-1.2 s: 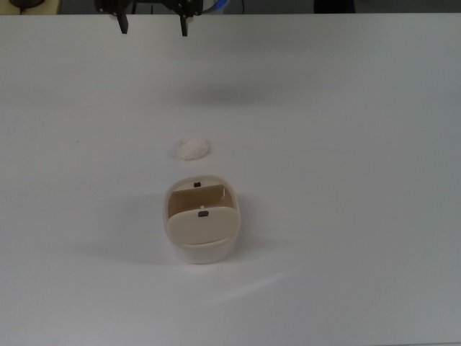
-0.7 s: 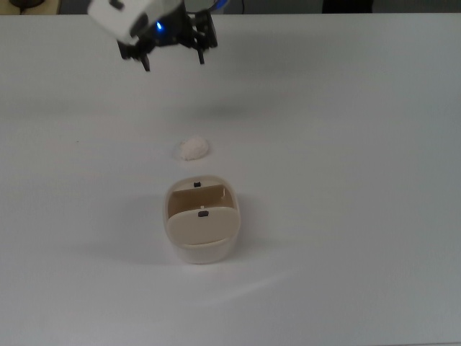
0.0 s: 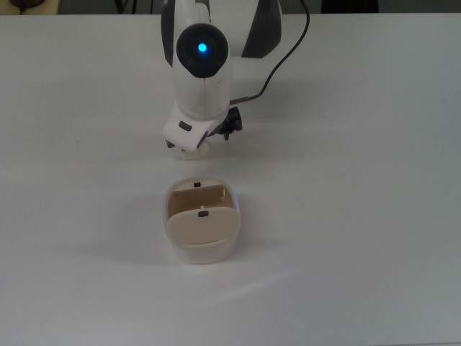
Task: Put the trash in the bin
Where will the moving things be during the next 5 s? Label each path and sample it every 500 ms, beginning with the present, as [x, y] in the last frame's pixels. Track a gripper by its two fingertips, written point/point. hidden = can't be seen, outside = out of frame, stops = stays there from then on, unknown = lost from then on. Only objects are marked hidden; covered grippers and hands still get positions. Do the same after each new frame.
crumpled white tissue: [194, 149] [194, 149] [185, 148] [184, 163] [192, 193] [210, 211] hidden [210, 211] stops
gripper: [187, 146]/[226, 137] [186, 149]/[217, 142] [186, 150]/[199, 147] [165, 155]/[182, 154] [178, 193]/[208, 193] [167, 171]/[219, 174] [158, 102]/[209, 108] [134, 32]/[187, 40] [126, 27]/[179, 36] stops

